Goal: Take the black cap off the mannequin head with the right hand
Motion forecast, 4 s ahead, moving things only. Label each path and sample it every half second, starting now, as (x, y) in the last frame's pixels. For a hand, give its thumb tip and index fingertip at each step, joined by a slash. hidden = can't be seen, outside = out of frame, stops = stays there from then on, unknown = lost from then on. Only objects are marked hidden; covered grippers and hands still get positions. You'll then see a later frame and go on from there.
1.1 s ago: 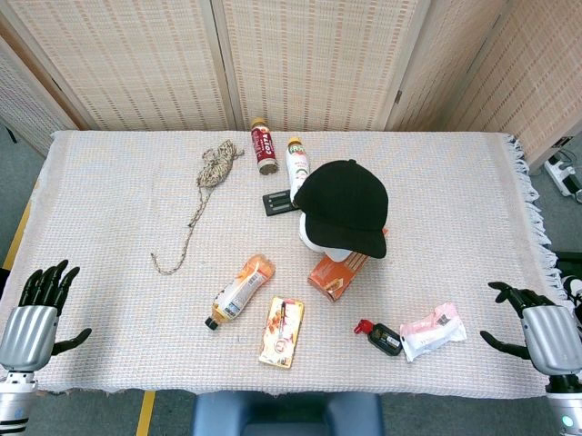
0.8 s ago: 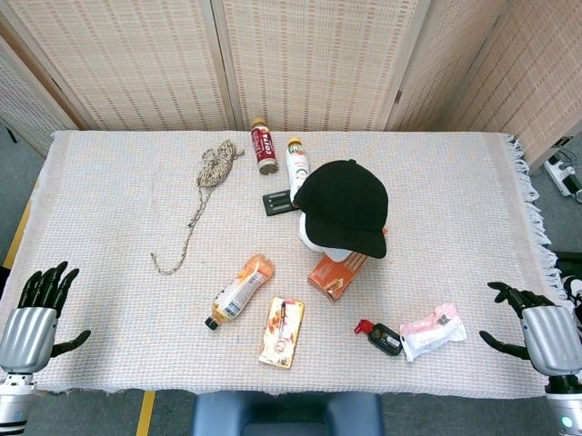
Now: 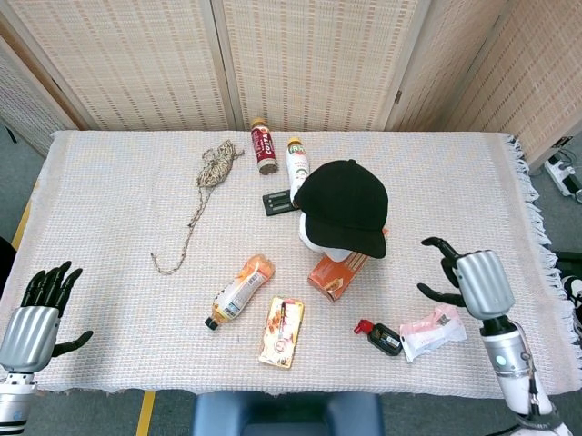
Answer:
black baseball cap: (345, 207) (345, 207) (344, 203) (366, 181) (384, 169) (398, 171) (421, 196) (424, 225) (417, 228)
left robot hand: (92, 332)/(82, 270) (91, 335)/(82, 272) (94, 337)/(86, 273) (99, 336)/(93, 272) (104, 336)/(99, 272) (106, 336)/(102, 272) (108, 338)/(105, 275) stops
right robot hand: (418, 285)/(422, 243) (371, 263)/(382, 222) (369, 249)/(374, 221) (397, 216)/(401, 191) (416, 185)/(427, 163) (429, 175)/(440, 154) (448, 201)/(455, 179) (447, 238)/(451, 214) (435, 271)/(444, 206)

